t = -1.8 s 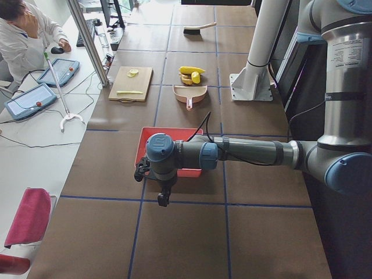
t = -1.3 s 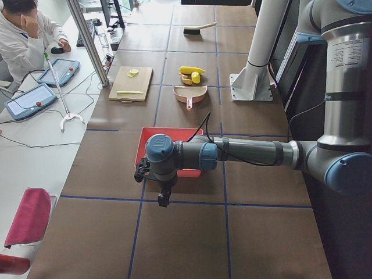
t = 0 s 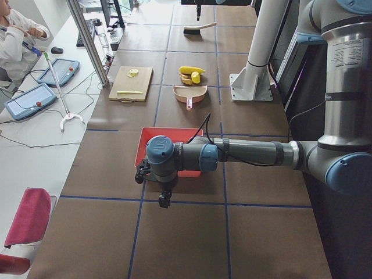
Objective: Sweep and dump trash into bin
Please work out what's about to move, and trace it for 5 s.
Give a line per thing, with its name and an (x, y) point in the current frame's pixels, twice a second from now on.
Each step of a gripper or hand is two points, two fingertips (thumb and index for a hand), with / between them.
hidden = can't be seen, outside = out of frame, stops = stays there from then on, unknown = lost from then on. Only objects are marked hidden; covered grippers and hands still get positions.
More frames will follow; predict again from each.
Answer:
hand on the left: (22, 32)/(27, 35) (25, 37)/(30, 41) (28, 43)/(32, 47) (32, 48)/(36, 52) (38, 54)/(42, 53) (36, 52)/(39, 53) (33, 51)/(36, 53) (33, 50)/(37, 53) (36, 49)/(42, 52) (34, 49)/(39, 51) (31, 48)/(35, 51)
hand on the right: (31, 33)/(35, 36) (46, 28)/(51, 29) (61, 24)/(66, 23) (69, 23)/(74, 21) (47, 40)/(52, 40) (43, 46)/(47, 46) (39, 51)/(43, 52) (38, 53)/(41, 55) stops
robot's left gripper: (168, 204)/(174, 183) (168, 204)/(174, 183) (168, 204)/(174, 183) (168, 203)/(174, 183) (165, 200)/(172, 180) (156, 194)/(165, 175) (147, 186)/(158, 168) (135, 160)/(150, 148) (139, 123)/(154, 115) (156, 96)/(170, 89) (169, 90)/(183, 86)
robot's right gripper: (199, 21)/(198, 16) (201, 28)/(201, 23) (204, 31)/(203, 26) (204, 32)/(204, 29) stops

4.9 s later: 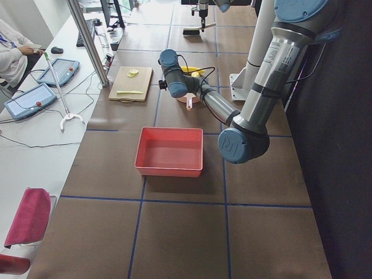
hand on the left: (31, 48)/(35, 51) (31, 48)/(34, 51) (30, 48)/(33, 51) (29, 48)/(33, 51) (30, 48)/(33, 51) (30, 48)/(34, 51) (28, 53)/(31, 56) (24, 60)/(27, 62) (22, 65)/(25, 68) (23, 69)/(28, 71) (23, 69)/(28, 71)
hand on the right: (38, 53)/(41, 55) (37, 53)/(40, 55) (36, 54)/(39, 56) (35, 54)/(38, 57) (35, 54)/(38, 57) (34, 55)/(38, 57) (32, 53)/(35, 56) (28, 49)/(32, 54) (28, 50)/(32, 54) (35, 54)/(38, 58) (35, 54)/(38, 58)
robot's left gripper: (167, 90)/(182, 86) (175, 91)/(190, 90) (181, 97)/(195, 96) (182, 100)/(196, 99) (185, 104)/(199, 104) (187, 107)/(200, 106) (189, 106)/(199, 106) (189, 105)/(200, 104) (190, 105)/(197, 104) (187, 104)/(192, 104) (183, 104)/(188, 103)

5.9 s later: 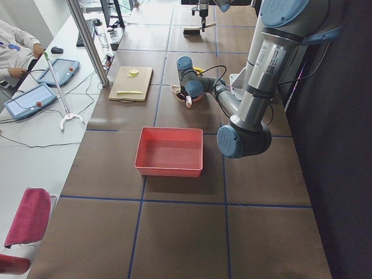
hand brush with black bristles: (197, 30) (197, 30) (197, 31) (197, 33) (198, 43) (199, 49) (201, 55) (203, 61) (204, 63) (204, 65) (203, 68)
robot's right gripper: (204, 32)/(204, 30) (204, 32)/(204, 30) (203, 32)/(203, 31) (204, 36)/(204, 34) (205, 47)/(205, 45) (206, 56)/(207, 54) (208, 61)/(209, 59) (210, 65)/(210, 63) (210, 67)/(210, 65) (208, 70)/(209, 68) (208, 72)/(208, 70)

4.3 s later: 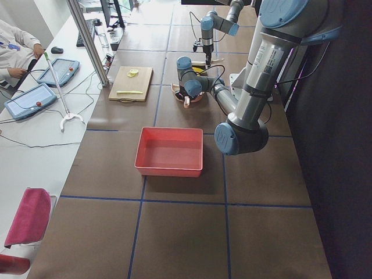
hand brush with black bristles: (204, 64) (203, 67) (202, 69) (202, 69) (202, 69) (201, 70) (201, 72) (201, 74) (200, 76) (199, 78) (198, 79)
yellow corn cob: (192, 71) (191, 73) (191, 74) hidden hidden hidden hidden (188, 80) (187, 81) (186, 83) (184, 85)
tan ginger root: hidden hidden (182, 80) (181, 81) (181, 81) (181, 82) (180, 84) (180, 85) (180, 86) (180, 88) (180, 89)
robot's right gripper: (209, 69)/(209, 67) (208, 72)/(208, 70) (208, 72)/(209, 70) (209, 72)/(209, 70) (209, 73)/(209, 71) (208, 73)/(208, 71) (207, 74)/(208, 72) (206, 77)/(207, 75) (205, 79)/(206, 77) (205, 81)/(205, 79) (204, 83)/(205, 81)

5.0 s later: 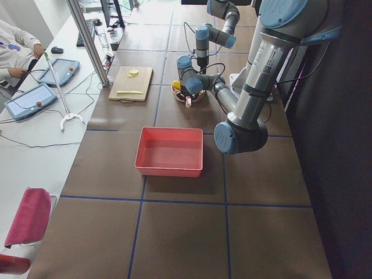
pink dustpan: (188, 94) (188, 94) (188, 94) (188, 94) (188, 94) (188, 94) (188, 94) (188, 94) (188, 91) (187, 87) (185, 86)
hand brush with black bristles: (198, 80) (198, 80) (198, 81) (198, 82) (198, 81) (199, 79) (200, 77) (201, 76) (200, 72) (198, 67) (196, 65)
yellow corn cob: (184, 85) (184, 86) (184, 87) (184, 88) (184, 87) (184, 87) (184, 87) (184, 87) (184, 83) (184, 80) (181, 78)
robot's left gripper: (187, 104)/(191, 103) (187, 104)/(191, 103) (187, 103)/(191, 103) (187, 104)/(191, 103) (187, 104)/(191, 103) (187, 104)/(191, 103) (187, 104)/(191, 104) (187, 104)/(192, 104) (187, 101)/(192, 100) (187, 98)/(192, 98) (189, 93)/(194, 93)
robot's right gripper: (204, 83)/(204, 81) (203, 86)/(204, 84) (204, 88)/(204, 86) (204, 87)/(204, 85) (205, 85)/(205, 83) (205, 83)/(206, 81) (205, 82)/(206, 80) (206, 80)/(207, 77) (207, 75)/(207, 72) (206, 70)/(205, 68) (203, 68)/(202, 66)

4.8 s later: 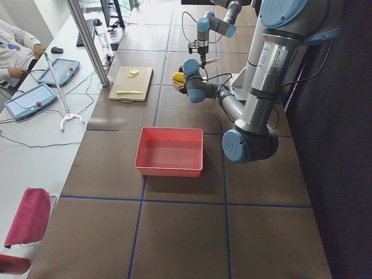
pink dustpan: (187, 85) (182, 87) (175, 93) (165, 109) (154, 125) (151, 133) (149, 140) (147, 147) (147, 150) stops
yellow corn cob: (184, 78) (178, 79) (170, 84) (160, 99) (149, 113) hidden hidden hidden hidden hidden (169, 142)
tan ginger root: (180, 83) (175, 85) (168, 91) (158, 106) (147, 121) hidden hidden hidden hidden hidden (178, 152)
robot's left gripper: (188, 95)/(193, 95) (187, 93)/(192, 92) (180, 102)/(185, 100) (171, 111)/(177, 110) (160, 133)/(167, 132) (154, 154)/(160, 153) (149, 160)/(156, 160) (143, 163)/(150, 165) (139, 161)/(146, 164) (136, 159)/(143, 162) (141, 162)/(148, 164)

